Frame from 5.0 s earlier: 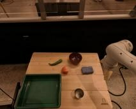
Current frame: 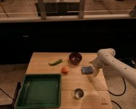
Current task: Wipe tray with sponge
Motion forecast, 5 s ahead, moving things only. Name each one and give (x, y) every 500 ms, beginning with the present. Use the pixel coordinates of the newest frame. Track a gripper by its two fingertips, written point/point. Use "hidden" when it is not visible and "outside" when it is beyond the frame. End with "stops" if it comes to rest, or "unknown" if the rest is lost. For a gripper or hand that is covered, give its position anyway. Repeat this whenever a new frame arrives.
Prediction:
robot's right gripper: (93, 77)/(89, 65) (93, 78)/(89, 66) (92, 78)/(88, 66) (92, 78)/(88, 67) (91, 78)/(88, 67) (91, 78)/(89, 67) (92, 78)/(89, 67) (92, 78)/(90, 67) (92, 78)/(90, 67) stops

